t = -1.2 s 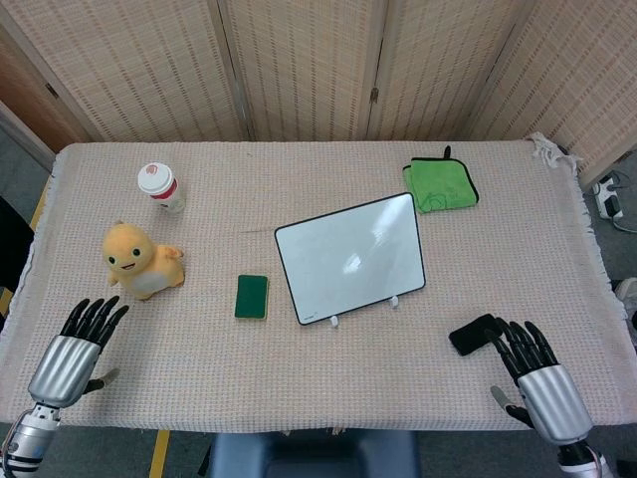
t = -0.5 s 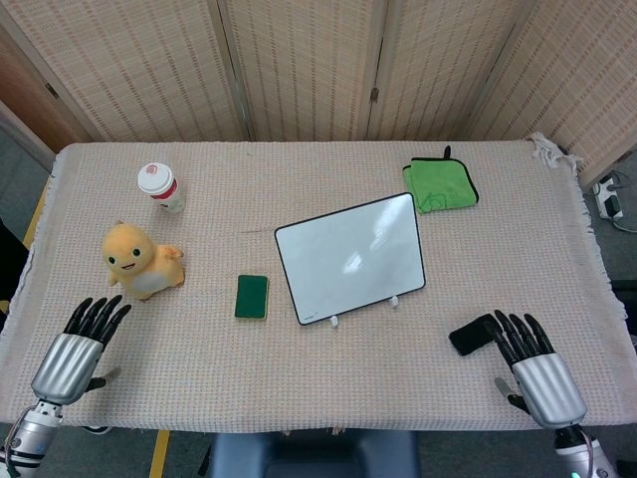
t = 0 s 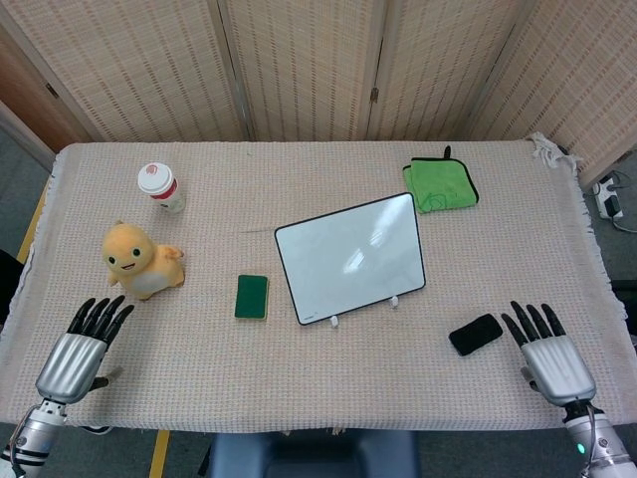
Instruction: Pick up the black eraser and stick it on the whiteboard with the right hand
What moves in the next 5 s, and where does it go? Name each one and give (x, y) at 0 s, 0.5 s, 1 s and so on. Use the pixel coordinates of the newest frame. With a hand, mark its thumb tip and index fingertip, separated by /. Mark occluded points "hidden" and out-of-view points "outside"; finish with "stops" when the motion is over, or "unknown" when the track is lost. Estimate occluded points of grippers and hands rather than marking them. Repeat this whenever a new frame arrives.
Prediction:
black eraser: (476, 335) (476, 335) (476, 335) (476, 335) (477, 335) (460, 322) (420, 299) (391, 278) (374, 270) (366, 264) (365, 262)
left robot hand: (122, 368)/(133, 306) (121, 368)/(132, 306) (119, 368)/(130, 306) (118, 367)/(128, 305) (117, 363)/(127, 305) (117, 362)/(127, 305) (115, 363)/(125, 306) (114, 364)/(123, 307) stops
right robot hand: (523, 368)/(502, 315) (511, 355)/(491, 315) (497, 347)/(481, 314) (487, 344)/(473, 313) (483, 344)/(470, 313) (469, 331)/(457, 299) (431, 309)/(419, 277) (401, 288)/(391, 257) (384, 280)/(373, 250) (377, 279)/(362, 238) (385, 294)/(371, 244)

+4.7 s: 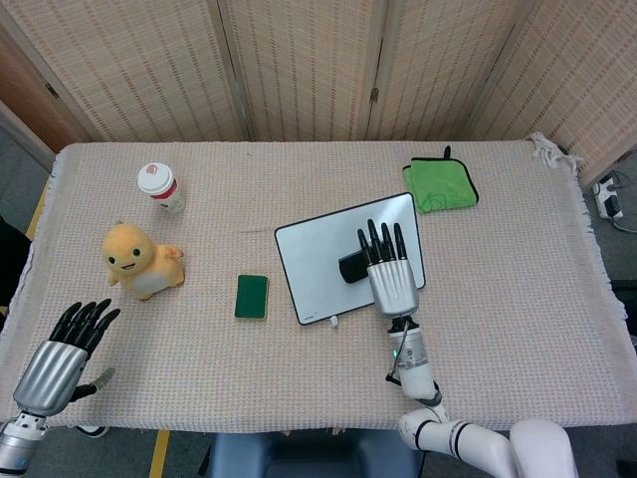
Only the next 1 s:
right robot hand: (376, 280)/(359, 230) (391, 304)/(379, 254) (480, 363)/(474, 310)

